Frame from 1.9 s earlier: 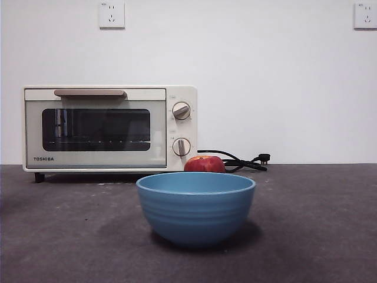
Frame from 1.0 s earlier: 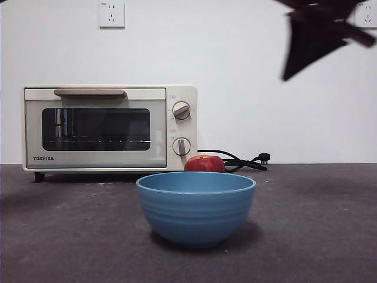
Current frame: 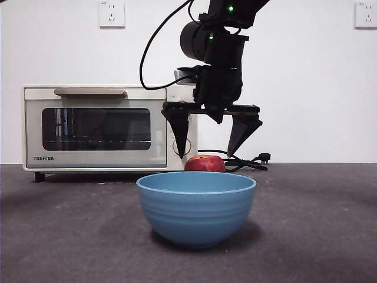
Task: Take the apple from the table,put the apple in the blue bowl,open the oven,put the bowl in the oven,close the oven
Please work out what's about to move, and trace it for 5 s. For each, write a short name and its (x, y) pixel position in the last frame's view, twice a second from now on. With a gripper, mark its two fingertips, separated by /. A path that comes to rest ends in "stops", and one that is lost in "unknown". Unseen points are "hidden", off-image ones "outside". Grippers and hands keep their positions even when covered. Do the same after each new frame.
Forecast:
red apple: (204, 173) (204, 173) (208, 169) (207, 85) (193, 142) (186, 168) (190, 176) (202, 196) (197, 199) stops
left gripper: outside outside outside outside outside outside outside outside (8, 87)/(11, 85) (56, 82)/(59, 80) (85, 87)/(88, 85)
right gripper: (181, 159)/(229, 157) (180, 184)/(226, 183) (190, 181)/(225, 180) (181, 97)/(228, 98) (157, 158)/(218, 155) (144, 186)/(211, 181) (150, 195)/(215, 189) (149, 195)/(231, 188) (158, 116)/(225, 129) outside outside

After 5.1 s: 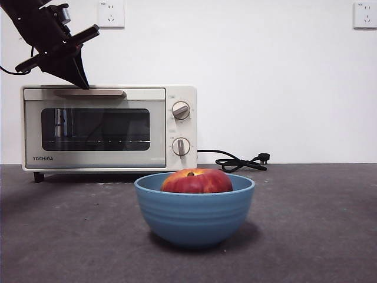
red apple: (197, 199) (198, 199) (198, 199) (198, 199) (198, 199) (198, 199) (198, 199) (198, 199) (198, 199) (180, 159) (119, 103)
blue bowl: (196, 208) (196, 208) (196, 208) (196, 208) (196, 208) (196, 208) (196, 208) (196, 208) (196, 208) (177, 166) (118, 110)
oven door with glass window: (95, 128) (94, 128) (89, 131) (82, 147) (78, 169) (78, 173) stops
left gripper: (86, 90)/(89, 88) (83, 92)/(87, 90) (72, 103)/(76, 101) (49, 139)/(53, 137) (37, 170)/(41, 167) (31, 179)/(35, 176) (2, 112)/(6, 109) (1, 64)/(4, 62) (2, 64)/(5, 61) outside outside
right gripper: outside outside outside outside outside outside (285, 99)/(291, 103) (237, 171)/(274, 179) (236, 190)/(247, 193) (221, 153)/(228, 155) (155, 108)/(159, 109)

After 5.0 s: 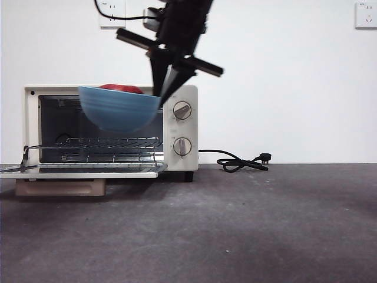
red apple: (120, 103) (103, 118) (133, 117) (134, 115) (132, 116) (130, 121) (124, 123) (118, 123) stops
blue bowl: (119, 110) (101, 123) (131, 121) (130, 118) (129, 119) (127, 125) (123, 129) stops
right gripper: (156, 107)/(160, 108) (131, 126)/(135, 128) (157, 124)/(160, 126) (155, 122)/(159, 124) (154, 124)/(157, 125) (151, 127)/(155, 130) (144, 124)/(154, 130) (140, 117)/(159, 125) (153, 88)/(175, 95) (157, 40)/(179, 48) outside

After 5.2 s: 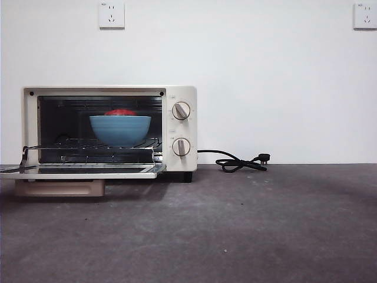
red apple: (120, 123) (120, 123) (120, 123) (121, 123) (123, 119) (126, 115) stops
blue bowl: (120, 130) (120, 130) (120, 130) (121, 130) (123, 126) (126, 123) (128, 125) stops
oven door with glass window: (78, 173) (78, 173) (78, 173) (78, 171) (81, 157) (89, 134) (95, 128) stops
left gripper: outside outside outside outside outside outside (42, 88)/(44, 86) (54, 40)/(56, 37) outside outside outside

